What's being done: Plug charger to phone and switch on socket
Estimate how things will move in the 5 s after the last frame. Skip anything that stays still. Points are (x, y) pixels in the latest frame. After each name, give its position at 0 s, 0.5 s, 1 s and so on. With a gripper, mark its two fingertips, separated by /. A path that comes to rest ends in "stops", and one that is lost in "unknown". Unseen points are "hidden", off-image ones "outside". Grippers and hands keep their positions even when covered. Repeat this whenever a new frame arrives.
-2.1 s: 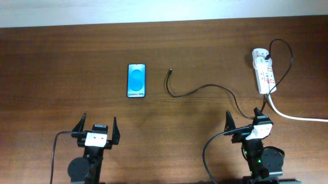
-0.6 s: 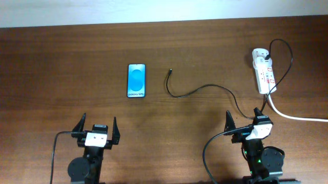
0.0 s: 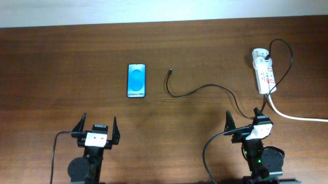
robot's left gripper: (86, 115)/(114, 118) (85, 115)/(113, 118) (84, 114)/(112, 116) (82, 112)/(111, 114) (86, 96)/(115, 101) (104, 81)/(128, 91) (100, 76)/(125, 81) (106, 52)/(132, 53) (119, 60)/(142, 61) (125, 76)/(147, 76) (126, 81)/(147, 80)

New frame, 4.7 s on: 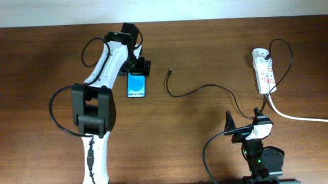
blue-screen Galaxy smartphone: (136, 81) (136, 81) (135, 71) (134, 56) (147, 60) (156, 61) (152, 50) (148, 42) (147, 39) stops
robot's left gripper: (125, 76)/(147, 76) (127, 83)/(148, 81) (129, 83)/(144, 81) (126, 58)/(143, 55) (137, 67)/(153, 57) (155, 67)/(168, 54) (160, 64)/(168, 45) (145, 51)/(146, 31) stops

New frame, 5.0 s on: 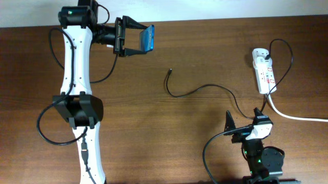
blue-screen Galaxy smartphone: (147, 39) (146, 50) (146, 61) (154, 63) (164, 63) (169, 64) (178, 70) (178, 71) (207, 58) (224, 44) (215, 33)
robot's left gripper: (146, 50)/(147, 29) (143, 54)/(145, 34) (141, 66)/(155, 55) (150, 67)/(165, 58) (160, 70)/(170, 55) (164, 72)/(174, 56) (174, 77)/(185, 61) (175, 76)/(186, 61) (180, 65)/(200, 52) (189, 40)/(192, 27) (189, 34)/(193, 20)
robot's right gripper: (228, 111)/(254, 109) (228, 111)/(254, 109) (228, 111)/(254, 109) (222, 112)/(246, 107) (198, 84)/(212, 82) (182, 71)/(191, 76) (184, 72)/(189, 75) (186, 73)/(186, 74) (216, 64)/(216, 65) (231, 53)/(231, 53) (214, 37)/(214, 37)

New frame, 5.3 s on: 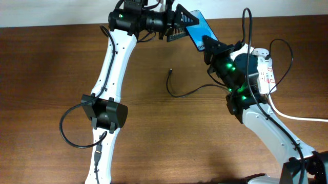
blue-screen Galaxy smartphone: (201, 31) (198, 30) (194, 29) (175, 33) (138, 43) (133, 39) (120, 32) (112, 29) (125, 30) (146, 31) (144, 21)
black charging cable: (234, 94) (234, 94) (234, 94) (234, 94) (234, 94) (234, 94) (234, 94) (234, 94) (232, 93) (229, 91) (222, 85)
robot's left gripper: (190, 32)/(198, 21) (192, 29)/(197, 22) (194, 27)/(195, 25) (163, 23)/(164, 22) (140, 40)/(140, 40) (134, 35)/(134, 35) (114, 25)/(114, 25) (114, 25)/(114, 25) (114, 27)/(114, 26) (148, 31)/(148, 31) (146, 17)/(146, 17)
robot's right gripper: (205, 39)/(204, 39) (202, 38)/(201, 38) (198, 39)/(197, 39) (197, 31)/(193, 50) (182, 94)/(201, 103) (193, 99)/(216, 101) (176, 67)/(189, 69) (166, 76)/(172, 79) (173, 75)/(173, 75) (175, 84)/(175, 84) (154, 65)/(154, 65)

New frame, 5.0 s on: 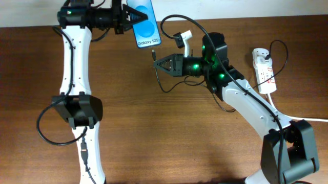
blue-screen Galaxy smartphone: (144, 21) (138, 21) (140, 29) (141, 31) (141, 31) (141, 31) (141, 32) (142, 32) (147, 41) (147, 68) (143, 73)
black charging cable: (222, 85) (219, 85) (219, 86) (219, 86) (219, 86) (219, 86) (219, 86) (219, 86) (220, 88) (217, 95) (216, 96)
robot's left gripper: (146, 17)/(146, 17) (141, 16)/(141, 16) (142, 25)/(142, 25) (143, 26)/(143, 26) (144, 26)/(144, 26) (144, 26)/(144, 26) (144, 26)/(144, 26) (146, 27)/(146, 27) (146, 30)/(146, 30) (150, 65)/(150, 64) (147, 71)/(147, 71)
robot's right gripper: (154, 65)/(154, 65) (148, 68)/(148, 68) (148, 71)/(149, 71) (149, 71)/(149, 71) (149, 70)/(149, 70) (149, 71)/(149, 71) (149, 70)/(149, 70) (151, 69)/(151, 69) (151, 67)/(159, 66) (177, 80)/(196, 84) (179, 81)/(198, 85)

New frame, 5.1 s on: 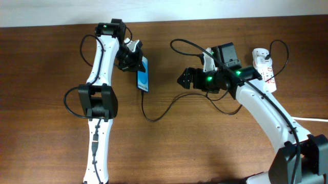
robot's left gripper: (145, 71)/(145, 71) (145, 72)/(145, 72) (143, 74)/(146, 73) (139, 76)/(150, 72) (119, 64)/(136, 61) (104, 31)/(126, 28) (102, 31)/(129, 27) stops
robot's right gripper: (179, 81)/(198, 85) (179, 81)/(198, 85) (179, 82)/(199, 86) (179, 82)/(199, 86) (180, 83)/(199, 86) (217, 88)/(240, 92) (233, 94)/(258, 101) (263, 80)/(287, 93) (321, 52)/outside (281, 64)/(298, 78) (271, 67)/(290, 78)

